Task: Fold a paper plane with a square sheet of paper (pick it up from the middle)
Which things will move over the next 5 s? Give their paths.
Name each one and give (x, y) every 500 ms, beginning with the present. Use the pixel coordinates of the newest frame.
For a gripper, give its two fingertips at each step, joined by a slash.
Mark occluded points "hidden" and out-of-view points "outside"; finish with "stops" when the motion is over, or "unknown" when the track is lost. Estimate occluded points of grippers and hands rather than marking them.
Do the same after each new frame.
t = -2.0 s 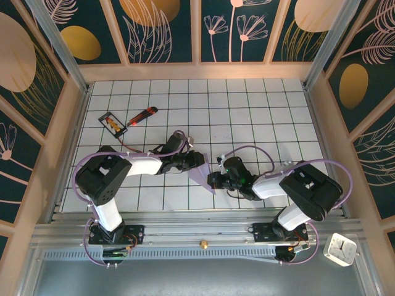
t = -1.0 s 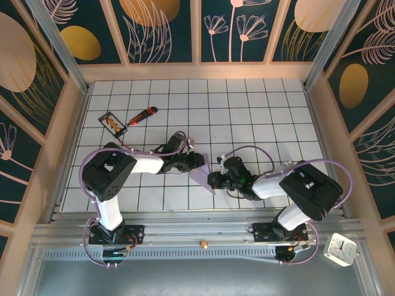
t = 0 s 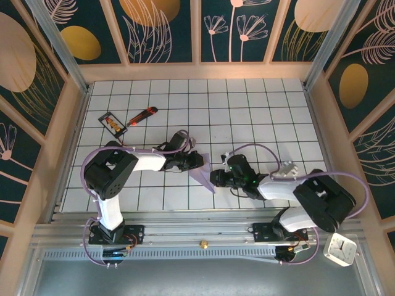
robot's right gripper: (210, 177)/(213, 177) (204, 172)/(205, 172) (207, 179)/(207, 179) (208, 180)/(208, 180) (206, 181)/(206, 181) (208, 185)/(209, 185) (209, 188)/(209, 188) (211, 185)/(211, 185) (206, 185)/(207, 185) (210, 189)/(210, 189) (213, 197)/(213, 197)

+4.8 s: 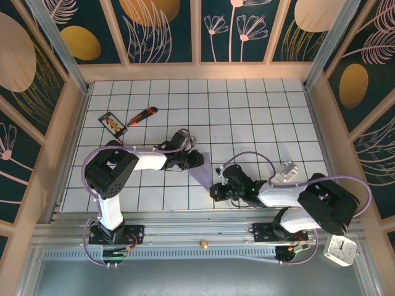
robot's left gripper: (200, 163)/(202, 162) (200, 162)/(202, 162) (200, 162)/(202, 162) (200, 162)/(202, 162) (200, 162)/(202, 162) (200, 162)/(202, 162) (200, 162)/(202, 162) (198, 158)/(204, 156) (202, 172)/(203, 172) (207, 178)/(207, 178) (208, 178)/(208, 178)
robot's right gripper: (210, 193)/(211, 193) (212, 185)/(213, 185) (202, 177)/(203, 177) (207, 184)/(207, 184) (211, 194)/(211, 194) (206, 182)/(206, 182) (209, 188)/(209, 188) stops

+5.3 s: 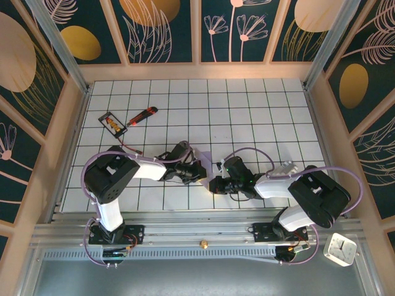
purple folded paper: (201, 169) (202, 168) (202, 168) (203, 166) (203, 166) (204, 166) (204, 167) (204, 167) (204, 167) (204, 166) (223, 151)
robot's left gripper: (206, 176)/(206, 176) (201, 168)/(201, 167) (200, 163)/(200, 163) (199, 157)/(199, 157) (197, 148)/(197, 148) (183, 144)/(186, 142) (188, 154)/(193, 152) (189, 155)/(193, 152) (191, 163)/(193, 161) (191, 163)/(194, 161) (187, 147)/(193, 144)
robot's right gripper: (209, 188)/(210, 188) (210, 188)/(210, 188) (210, 187)/(210, 187) (210, 185)/(210, 185) (210, 185)/(210, 185) (211, 187)/(211, 187) (216, 169)/(220, 170) (211, 165)/(216, 166) (209, 164)/(213, 165) (208, 165)/(209, 165) (221, 152)/(221, 152)

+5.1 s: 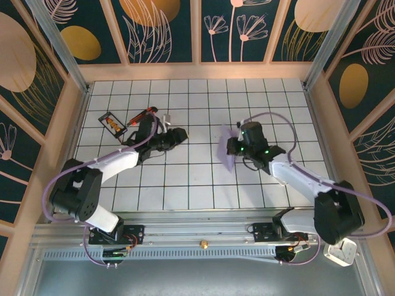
purple folded paper: (228, 147) (220, 154) (213, 161) (210, 162) (211, 161) (212, 158) (211, 156) stops
robot's left gripper: (183, 139)/(188, 136) (167, 134)/(173, 130) (156, 142)/(163, 138) (187, 156)/(191, 155) (203, 158)/(203, 158) (206, 149)/(209, 148) (195, 150)/(197, 149) (200, 162)/(200, 162) stops
robot's right gripper: (228, 144)/(229, 144) (234, 140)/(234, 140) (201, 161)/(205, 160) (218, 152)/(223, 152) (215, 174)/(215, 174) (200, 175)/(200, 175) (218, 158)/(223, 160) (220, 162)/(225, 166) (214, 159)/(220, 163) (215, 155)/(219, 159) (219, 159)/(224, 163)

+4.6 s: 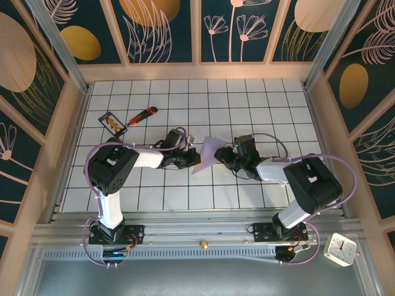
purple folded paper: (210, 154) (210, 154) (210, 154) (210, 154) (211, 157) (212, 158) (212, 158) (212, 158) (211, 161) (210, 164) (210, 166)
robot's left gripper: (201, 162)/(201, 162) (201, 162)/(201, 162) (201, 162)/(201, 162) (200, 162)/(202, 161) (200, 164)/(208, 168) (207, 165)/(216, 172) (206, 166)/(212, 171) (208, 167)/(211, 170) (207, 168)/(209, 170) (206, 169)/(206, 169) (211, 172)/(211, 172)
robot's right gripper: (215, 155)/(220, 159) (218, 159)/(223, 163) (216, 156)/(220, 160) (217, 158)/(218, 158) (219, 160)/(219, 160) (218, 162)/(218, 162) (217, 161)/(217, 162) (217, 162)/(217, 162) (216, 160)/(218, 163) (224, 153)/(226, 156) (227, 151)/(230, 153)

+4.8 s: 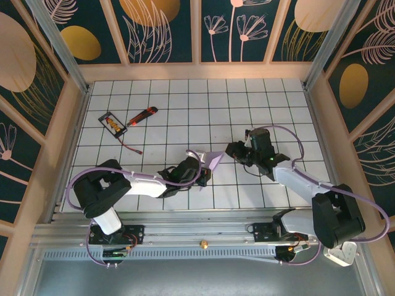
purple folded paper: (210, 165) (210, 167) (210, 169) (208, 170) (207, 171) stops
robot's left gripper: (209, 171)/(210, 171) (209, 176)/(210, 176) (208, 175)/(208, 175) (206, 177)/(206, 177) (206, 178)/(206, 178) (206, 178)/(206, 178) (206, 178)/(206, 178) (206, 178)/(206, 178) (206, 179)/(206, 179) (206, 179)/(206, 179) (202, 180)/(205, 178)
robot's right gripper: (226, 150)/(230, 152) (226, 152)/(230, 155) (221, 154)/(226, 156) (217, 157)/(222, 159) (209, 162)/(213, 163) (207, 163)/(210, 164) (205, 166)/(208, 166) stops

